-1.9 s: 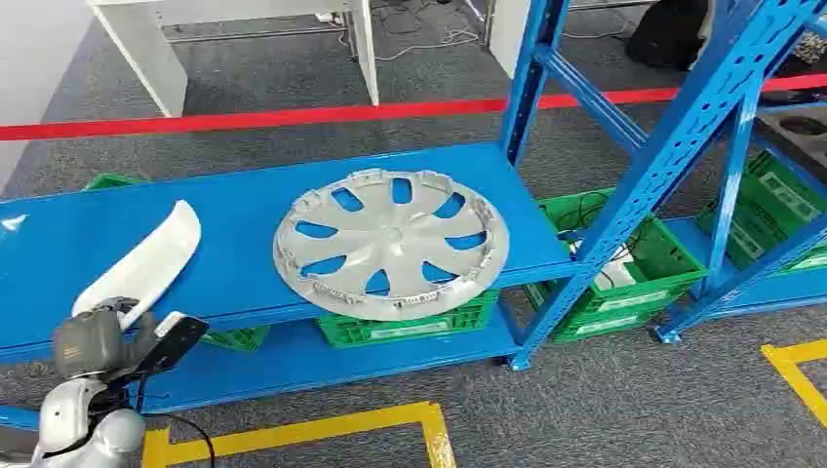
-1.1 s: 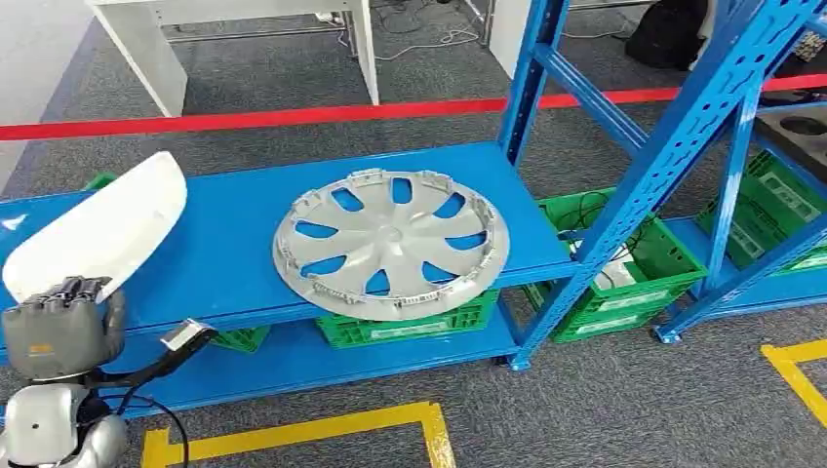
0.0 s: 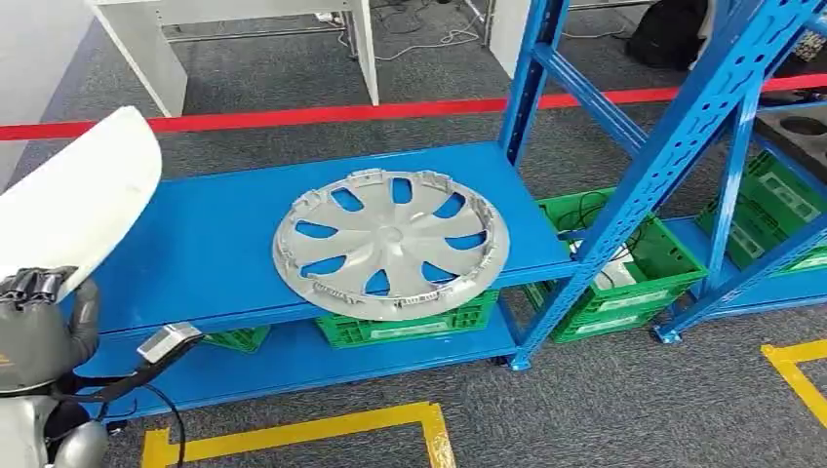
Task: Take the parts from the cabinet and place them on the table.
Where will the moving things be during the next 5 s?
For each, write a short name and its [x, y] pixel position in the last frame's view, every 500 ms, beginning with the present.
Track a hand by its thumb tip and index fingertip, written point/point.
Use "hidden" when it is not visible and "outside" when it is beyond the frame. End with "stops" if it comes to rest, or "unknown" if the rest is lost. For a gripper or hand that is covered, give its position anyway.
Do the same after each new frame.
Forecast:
white curved plastic cover: [70, 215] [58, 239] [47, 248] [43, 249] [41, 252] [40, 252] [38, 250] [39, 248] [32, 252] [30, 251] [22, 257]
left robot hand: [81, 273]/[72, 269] [66, 297]/[57, 293] [47, 307]/[39, 303] [39, 310]/[32, 306] [38, 312]/[31, 308] [36, 312]/[30, 308] [33, 310]/[27, 306] [35, 308]/[28, 304] [27, 312]/[19, 308] [26, 310]/[18, 306] [17, 318]/[8, 314]

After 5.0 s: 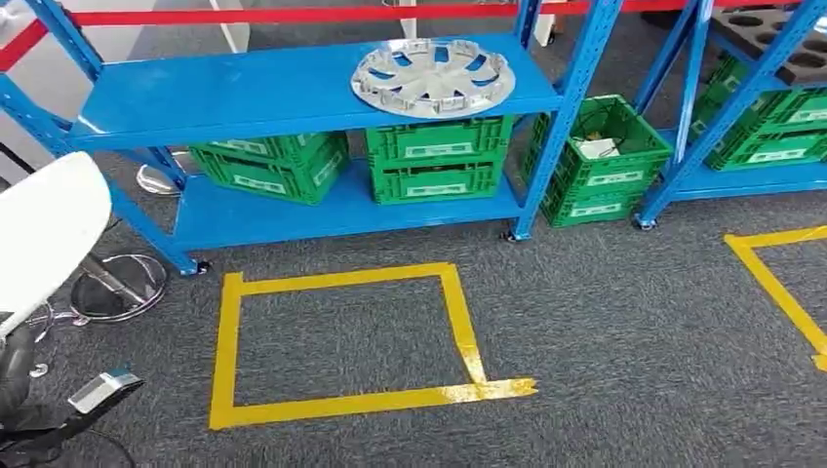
white curved plastic cover: [22, 257] [15, 264] [28, 265] [41, 266] [66, 259] [84, 259] [88, 260] [92, 261] [94, 261] [97, 263] [100, 264]
left robot hand: [17, 318]/[8, 314] [8, 325]/[0, 319] [25, 323]/[17, 319] [41, 322]/[34, 318] [65, 315]/[57, 312] [85, 315]/[78, 312] [90, 317]/[82, 312] [95, 318]/[87, 313] [98, 318]/[91, 313] [101, 321]/[95, 316] [105, 322]/[100, 316]

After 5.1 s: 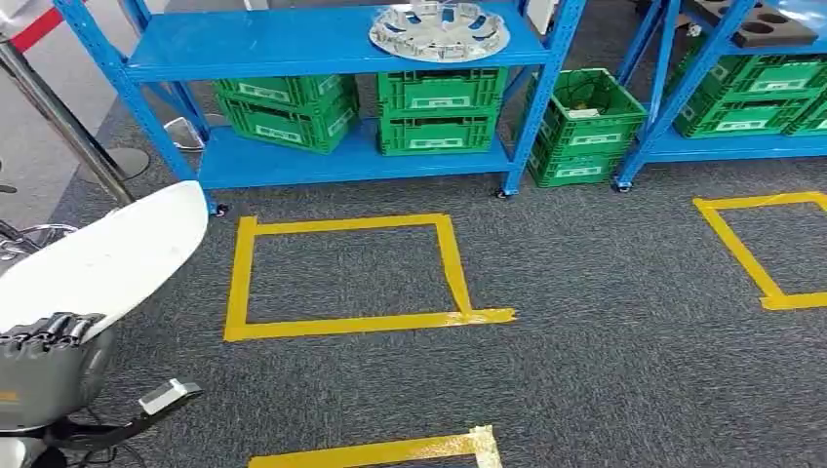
white curved plastic cover: [101, 264] [103, 266] [105, 266] [107, 263] [105, 261] [101, 254] [98, 246] [116, 239] [119, 234] [80, 231] [80, 230]
left robot hand: [106, 322]/[101, 315] [107, 325]/[102, 319] [110, 324]/[105, 319] [112, 321]/[107, 316] [110, 319]/[105, 314] [108, 312]/[102, 307] [106, 305]/[99, 300] [121, 301]/[115, 295] [125, 298]/[118, 292] [93, 296]/[83, 290] [71, 300]/[66, 293]
human hand: outside outside outside outside outside outside [44, 162]/[30, 163] [109, 142]/[96, 142] [217, 117]/[207, 116] [328, 101]/[319, 102] [424, 106]/[415, 106]

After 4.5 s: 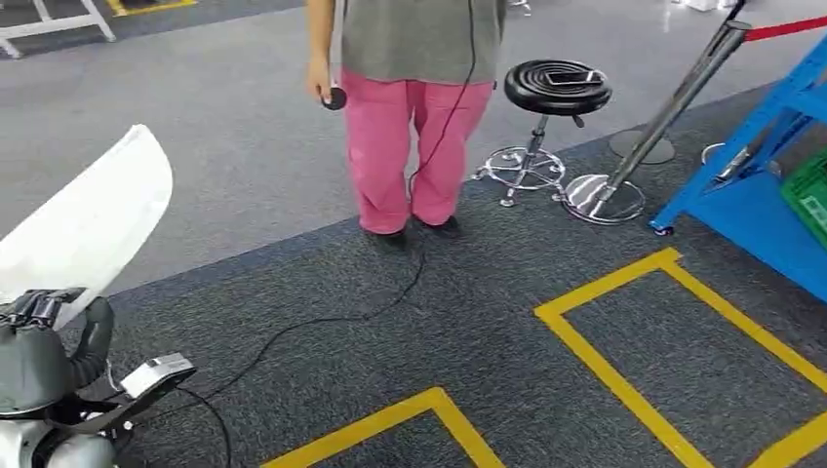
white curved plastic cover: [80, 231] [80, 230] [80, 229] [59, 217] [32, 203] [29, 206] [40, 206] [41, 208] [42, 206] [45, 203] [48, 200]
left robot hand: [93, 296]/[83, 290] [71, 300]/[66, 293] [50, 303]/[50, 297] [31, 293]/[29, 287] [14, 281]/[6, 274] [22, 281]/[14, 275] [35, 277]/[28, 271] [37, 278]/[31, 272] [40, 276]/[34, 271] [44, 275]/[37, 269] [48, 273]/[40, 268]
human hand: [328, 101]/[319, 102] [424, 106]/[415, 106] [520, 111]/[511, 109] [619, 130]/[610, 127] [718, 153]/[711, 149] outside outside outside outside outside outside

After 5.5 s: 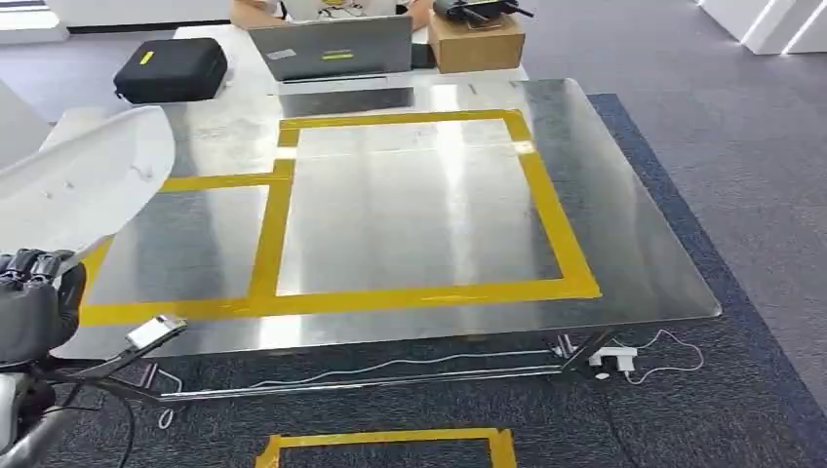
white curved plastic cover: [72, 190] [236, 233] [216, 239] [196, 245] [176, 250] [161, 251] [160, 246] [158, 248] [154, 255] [151, 246] [154, 220]
left robot hand: [74, 260]/[67, 255] [222, 287]/[227, 279] [202, 287]/[207, 278] [183, 286]/[186, 277] [166, 289]/[167, 274] [162, 305]/[156, 262] [193, 308]/[147, 249] [198, 293]/[138, 233] [196, 292]/[136, 230] [204, 296]/[141, 233] [209, 298]/[147, 234]

